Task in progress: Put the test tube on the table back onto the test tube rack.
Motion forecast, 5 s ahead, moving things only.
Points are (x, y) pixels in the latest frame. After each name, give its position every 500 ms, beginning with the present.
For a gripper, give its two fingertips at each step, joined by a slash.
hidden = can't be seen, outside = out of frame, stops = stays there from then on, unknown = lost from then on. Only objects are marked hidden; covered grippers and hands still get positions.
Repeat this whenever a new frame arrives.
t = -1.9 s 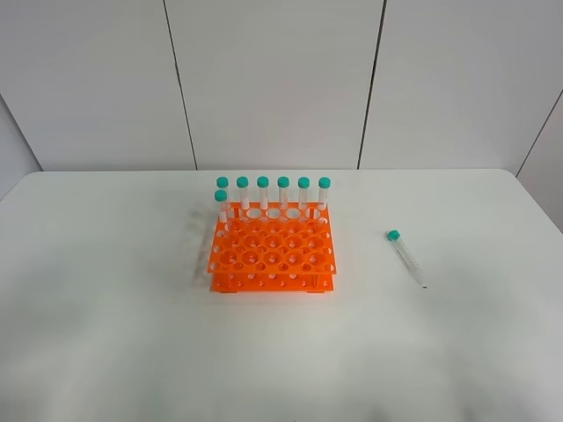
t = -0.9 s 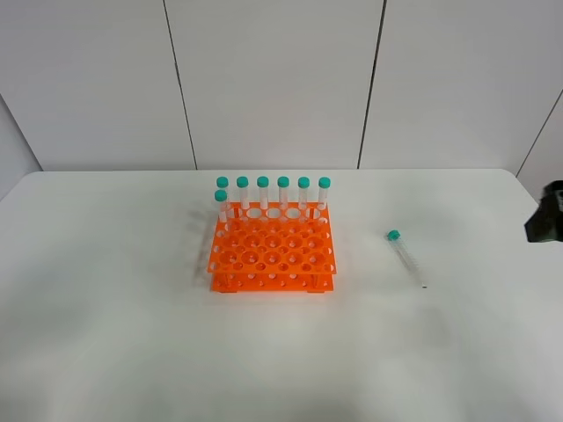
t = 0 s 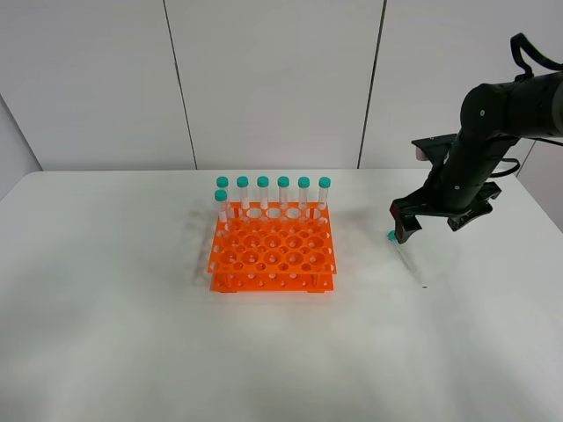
clear test tube with green cap: (407, 258) (407, 258) (407, 258) (407, 258) (407, 258) (408, 258) (408, 258) (408, 257) (416, 235) (426, 212) (479, 165)
right gripper: (401, 242)/(454, 229) (391, 260)/(441, 248) (390, 272)/(439, 261) (393, 272)/(442, 265) (389, 270)/(437, 262) (391, 271)/(435, 264) (393, 272)/(433, 266) (396, 273)/(431, 267) (411, 251)/(434, 247) (427, 229)/(439, 225) (479, 190)/(492, 184)

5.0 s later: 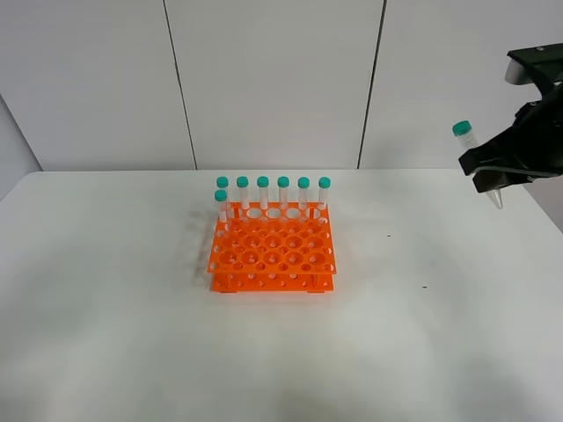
clear test tube with green cap: (479, 165) (409, 191) (373, 207) (336, 223) (300, 239) (298, 238) (297, 237) (297, 240) (296, 244) stops
left gripper: outside outside outside outside (106, 199)/(102, 194) (213, 186)/(211, 183) (273, 192)/(269, 187) (299, 197)/(295, 192) (297, 197)/(293, 193) (292, 200)/(290, 195) (290, 200)/(287, 197)
right gripper: (479, 190)/(492, 184) (415, 229)/(424, 218) (379, 242)/(388, 229) (343, 255)/(353, 240) (307, 267)/(317, 251) (305, 266)/(314, 250) (304, 266)/(314, 250) (304, 268)/(314, 252) (303, 273)/(313, 257) (301, 275)/(312, 256) (293, 276)/(312, 247)

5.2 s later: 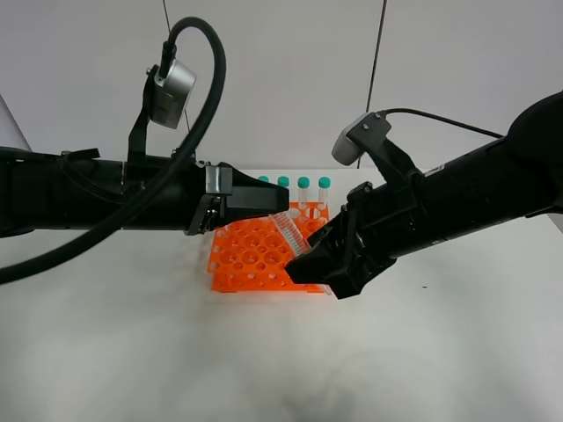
clear test tube with green cap: (297, 245) (298, 246) (298, 246) (298, 246) (298, 246) (299, 246) (299, 246) (300, 247) (301, 247) (298, 239) (278, 199)
left gripper: (289, 200)/(286, 197) (288, 200)/(285, 197) (288, 200)/(285, 197) (288, 200)/(285, 197) (288, 200)/(285, 197) (288, 200)/(286, 197) (289, 200)/(286, 197) (290, 200)/(287, 197) (290, 200)/(288, 197) (286, 191)/(284, 188) (264, 151)/(262, 146)
right gripper: (290, 276)/(312, 243) (295, 248)/(307, 231) (357, 219)/(385, 205) (442, 226)/(510, 220) (475, 258)/(555, 252) (530, 322)/(561, 320) outside outside outside outside outside

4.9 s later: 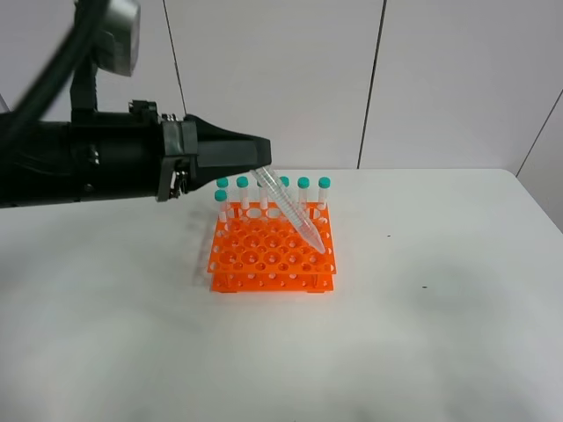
clear test tube with green cap: (287, 205) (232, 173) (241, 185) (251, 197) (249, 198) (246, 202) (244, 207) (242, 207) (243, 210) (244, 216) (244, 217)
left gripper: (270, 154)/(267, 149) (235, 136)/(236, 129) (251, 158)/(252, 152) (268, 180)/(269, 174) (269, 183)/(270, 177) (267, 186)/(269, 180) (265, 190)/(267, 185) (262, 190)/(264, 185) (264, 195)/(265, 190) (265, 204)/(266, 198) (265, 204)/(267, 198)

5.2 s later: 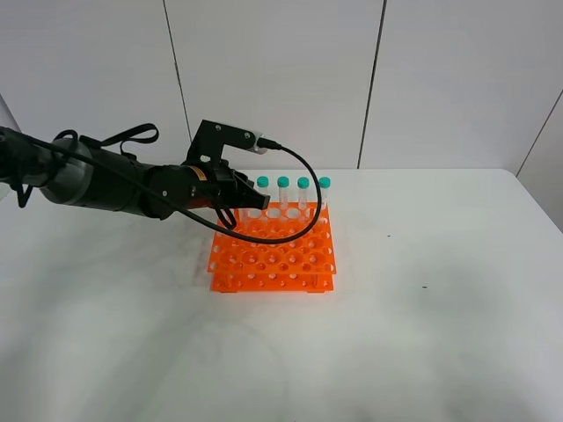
left gripper: (266, 203)/(267, 198) (267, 211)/(268, 205) (267, 209)/(263, 198) (261, 201)/(251, 182) (245, 193)/(238, 169) (230, 189)/(225, 160) (141, 221)/(162, 203) (32, 236)/(87, 235) (0, 338)/(33, 329) outside outside

